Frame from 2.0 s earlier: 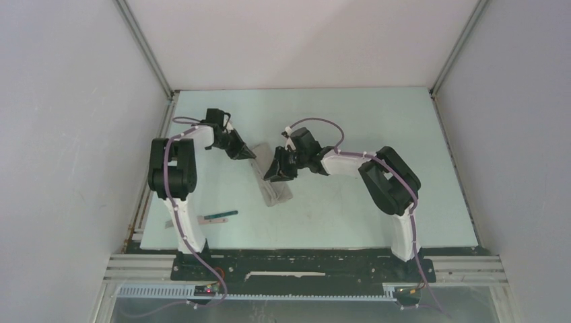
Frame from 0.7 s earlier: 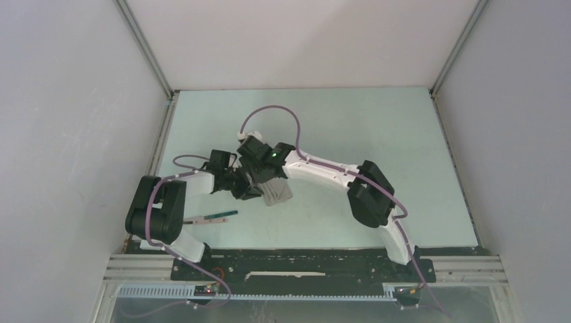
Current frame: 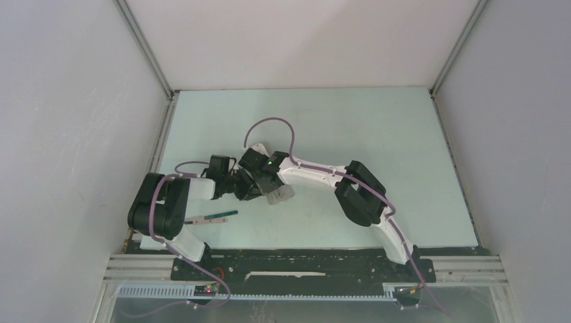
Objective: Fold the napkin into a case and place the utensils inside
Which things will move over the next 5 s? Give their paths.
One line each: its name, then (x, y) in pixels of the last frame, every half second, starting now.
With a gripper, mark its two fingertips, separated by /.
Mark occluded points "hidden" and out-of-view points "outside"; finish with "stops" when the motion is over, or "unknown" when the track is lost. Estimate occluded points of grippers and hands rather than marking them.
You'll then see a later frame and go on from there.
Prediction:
robot's left gripper: (265, 193)/(266, 191) (265, 194)/(266, 192) (265, 194)/(265, 193) (247, 182)/(249, 180) (256, 149)/(257, 149) (219, 137)/(224, 131) (216, 168)/(226, 157) stops
robot's right gripper: (268, 190)/(277, 185) (273, 187)/(273, 187) (266, 190)/(270, 188) (265, 184)/(275, 183) (268, 187)/(273, 188) (248, 154)/(261, 152) (245, 151)/(258, 147) (245, 149)/(258, 144) (247, 155)/(258, 150) (252, 152)/(254, 151) (255, 152)/(255, 152)

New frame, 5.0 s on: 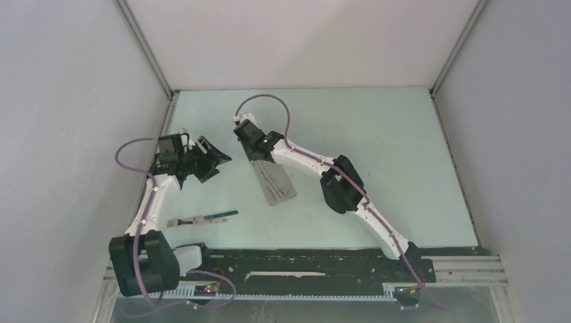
robot's left gripper: (219, 171)/(230, 159) (236, 154)/(239, 150) (246, 149)/(250, 147) (248, 153)/(253, 152) (252, 153)/(257, 152) (251, 154)/(258, 153) (253, 154)/(256, 154) stops

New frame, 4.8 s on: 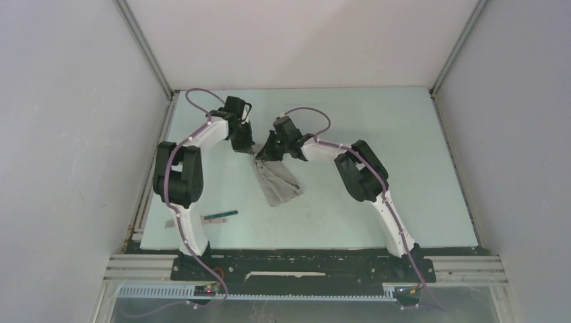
robot's left gripper: (253, 152)/(253, 152) (251, 157)/(251, 157) (244, 155)/(244, 155) (246, 156)/(246, 156) (246, 156)/(246, 156) (246, 158)/(246, 158) (244, 160)/(244, 160) (245, 159)/(245, 159) (245, 160)/(245, 160) (243, 166)/(243, 166) (244, 165)/(244, 165)
robot's right gripper: (258, 158)/(258, 158) (253, 154)/(253, 154) (250, 156)/(255, 158) (252, 153)/(252, 153) (247, 157)/(247, 157) (247, 160)/(251, 161) (241, 161)/(241, 161) (248, 162)/(253, 162) (260, 160)/(267, 158) (255, 168)/(261, 163) (256, 162)/(256, 162)

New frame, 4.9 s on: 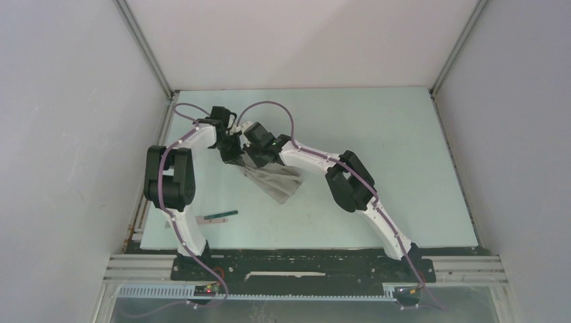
robot's right gripper: (257, 162)/(257, 162) (251, 166)/(251, 166) (249, 164)/(251, 164) (247, 164)/(248, 164) (241, 167)/(241, 167) (243, 167)/(245, 167) (243, 167)/(245, 167) (242, 167)/(245, 168) (250, 162)/(258, 160) (272, 175)/(278, 168) (273, 183)/(278, 175)

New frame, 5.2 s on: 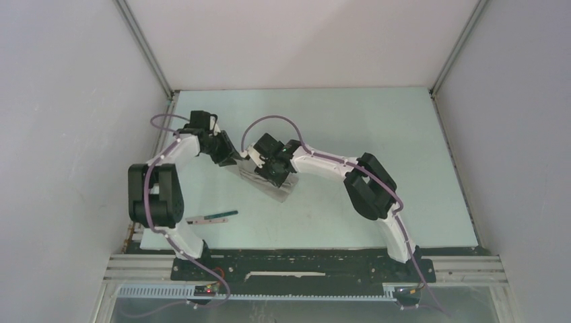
robot's left gripper: (237, 163)/(242, 159) (252, 200)/(253, 198) (259, 193)/(259, 193) (261, 191)/(261, 191) (261, 191)/(261, 191) (240, 184)/(241, 182) (251, 171)/(251, 171) (246, 174)/(246, 174) (244, 174)/(244, 174) (208, 149)/(215, 144) (205, 169)/(212, 163)
robot's right gripper: (275, 184)/(279, 178) (273, 186)/(276, 180) (274, 183)/(274, 183) (269, 186)/(269, 186) (265, 190)/(265, 190) (265, 192)/(267, 191) (263, 192)/(267, 190) (263, 180)/(269, 178) (270, 193)/(277, 191) (249, 188)/(263, 175) (251, 190)/(259, 178)

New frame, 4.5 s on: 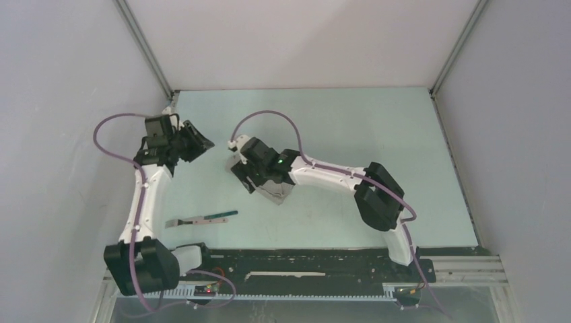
grey cloth napkin: (260, 178) (260, 178) (260, 178) (260, 179) (263, 179) (273, 176) (277, 175) stops
robot's left gripper: (206, 149)/(213, 144) (205, 169)/(212, 163) (207, 171)/(214, 165) (207, 172)/(214, 166) (210, 171)/(216, 165) (231, 168)/(238, 163) (268, 145)/(269, 144) (263, 151)/(265, 148) (245, 145)/(253, 139) (254, 178)/(256, 177) (254, 157)/(259, 153)
robot's right gripper: (246, 186)/(260, 173) (251, 191)/(260, 179) (257, 182)/(259, 180) (259, 181)/(259, 181) (256, 178)/(256, 178) (279, 168)/(284, 172) (275, 175)/(284, 174) (287, 191)/(295, 192) (294, 169)/(304, 170) (291, 184)/(297, 184) (279, 195)/(289, 196)

